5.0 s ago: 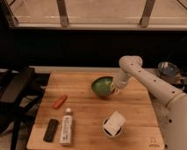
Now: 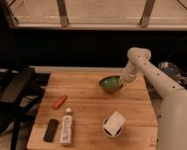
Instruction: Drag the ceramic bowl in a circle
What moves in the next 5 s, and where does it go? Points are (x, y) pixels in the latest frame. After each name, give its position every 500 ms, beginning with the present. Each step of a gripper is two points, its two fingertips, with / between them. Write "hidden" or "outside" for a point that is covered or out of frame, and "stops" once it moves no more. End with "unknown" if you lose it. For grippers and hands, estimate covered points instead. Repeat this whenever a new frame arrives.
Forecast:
green ceramic bowl: (111, 84) (110, 85) (108, 86) (106, 86) (104, 87) (103, 87) (101, 88) (99, 89) (98, 89) (96, 90) (94, 90)
robot's right gripper: (122, 90)/(120, 89) (122, 93)/(121, 92) (117, 95)/(116, 94) (111, 95)/(110, 94) (106, 94)/(105, 93) (105, 94)/(104, 93) (99, 96)/(98, 95) (94, 102)/(93, 101) (105, 99)/(103, 99) (107, 97)/(105, 97) (107, 96)/(106, 95)

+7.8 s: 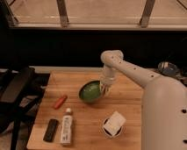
green ceramic bowl: (91, 92) (90, 93) (89, 95) (88, 96) (89, 96) (90, 95) (91, 94) (91, 92) (92, 91) (93, 90) (94, 89)
robot's right gripper: (105, 96)/(103, 96) (98, 102)/(96, 102) (101, 108)/(100, 107) (102, 101)/(100, 101) (104, 100)/(103, 99) (104, 99)/(103, 98) (105, 98)/(103, 98) (110, 97)/(109, 97) (115, 92)/(114, 92) (111, 91)/(105, 89) (107, 93)/(106, 92)

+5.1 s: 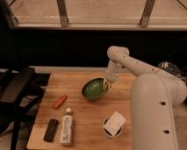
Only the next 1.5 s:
green ceramic bowl: (94, 89) (93, 90) (91, 91) (91, 99)
robot's right gripper: (107, 93)/(106, 92) (106, 93)/(105, 93) (105, 95)/(104, 94) (104, 103)/(103, 103)

